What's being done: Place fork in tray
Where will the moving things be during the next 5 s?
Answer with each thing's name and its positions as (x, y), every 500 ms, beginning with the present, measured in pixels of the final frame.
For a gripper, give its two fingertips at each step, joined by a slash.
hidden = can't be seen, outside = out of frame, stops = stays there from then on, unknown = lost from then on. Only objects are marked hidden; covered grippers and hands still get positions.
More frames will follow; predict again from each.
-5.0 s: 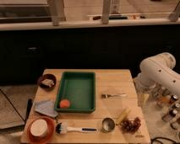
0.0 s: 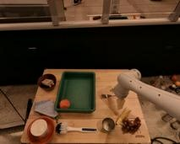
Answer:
robot's right gripper: (119, 108)/(111, 92) (119, 109)/(110, 93) (120, 109)/(111, 93) (121, 109)/(112, 93) (122, 109)/(113, 94) (123, 109)/(114, 94) (124, 109)/(115, 94) (126, 109)/(116, 94) (127, 109)/(117, 94) (128, 109)/(118, 94) (129, 109)/(119, 94)

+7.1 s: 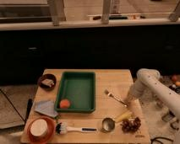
robot's right gripper: (130, 103)/(127, 99) (129, 96)/(129, 96) (131, 100)/(126, 94) (132, 100)/(126, 94) (131, 102)/(125, 95) (133, 106)/(123, 94) (130, 104)/(119, 89) (123, 102)/(117, 86) (116, 105)/(113, 90) (113, 103)/(112, 94) (114, 98)/(113, 97)

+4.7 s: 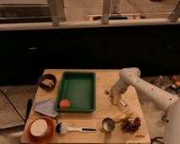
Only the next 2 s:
metal fork: (115, 98) (116, 98) (118, 96) (119, 94) (118, 92)
robot's right gripper: (113, 100)/(112, 95) (114, 98)/(114, 97) (116, 96)/(116, 95) (117, 93)/(117, 92) (116, 92)/(116, 91)

